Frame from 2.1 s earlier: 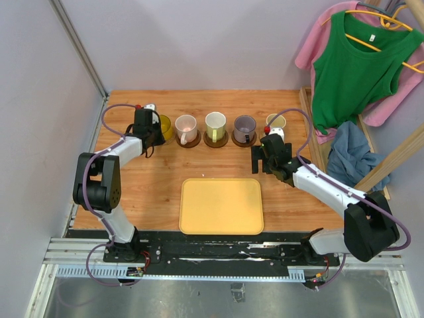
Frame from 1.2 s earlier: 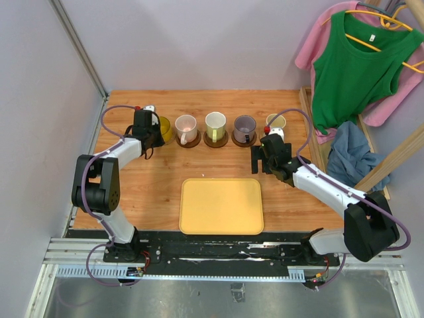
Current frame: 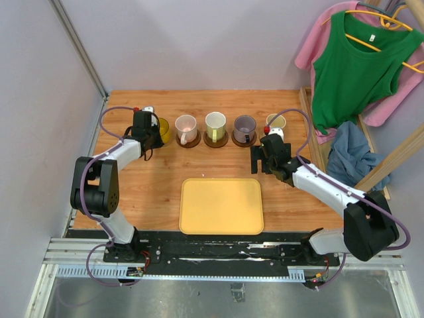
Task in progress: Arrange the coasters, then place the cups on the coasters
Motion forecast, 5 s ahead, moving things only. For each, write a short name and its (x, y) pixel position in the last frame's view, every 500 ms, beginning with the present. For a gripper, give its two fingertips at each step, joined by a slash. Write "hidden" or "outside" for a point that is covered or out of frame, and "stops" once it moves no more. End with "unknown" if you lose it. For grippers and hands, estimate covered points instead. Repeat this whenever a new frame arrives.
robot's left gripper: (159, 142)/(161, 141) (159, 142)/(161, 141) (156, 140)/(161, 138) (153, 136)/(160, 135) (153, 143)/(158, 142) (157, 152)/(159, 152) (162, 154)/(163, 154) (161, 150)/(163, 150) (160, 147)/(162, 147) (153, 142)/(162, 140) (153, 142)/(162, 140)

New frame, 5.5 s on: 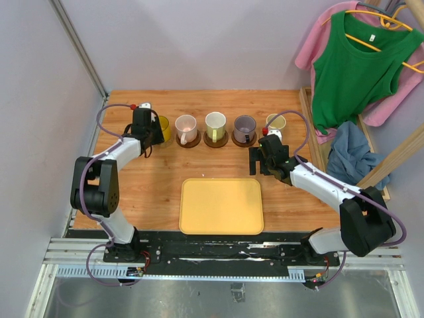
robot's left gripper: (152, 139)/(161, 137) (155, 140)/(159, 139) (155, 139)/(157, 138) (153, 132)/(155, 132) (155, 136)/(158, 136) (156, 140)/(159, 140) (157, 140)/(160, 140) (156, 143)/(162, 142) (151, 147)/(165, 145) (151, 163)/(169, 159) (138, 163)/(157, 155)

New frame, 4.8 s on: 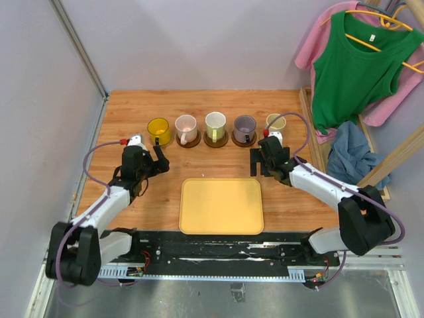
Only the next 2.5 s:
robot's left gripper: (148, 167)/(167, 161) (131, 166)/(151, 156) (144, 166)/(153, 163) (140, 158)/(142, 157) (120, 163)/(140, 150) (115, 163)/(136, 150)
robot's right gripper: (255, 169)/(277, 168) (279, 156)/(303, 161) (290, 158)/(315, 165) (306, 158)/(330, 169) (321, 160)/(343, 177) (321, 161)/(343, 178)

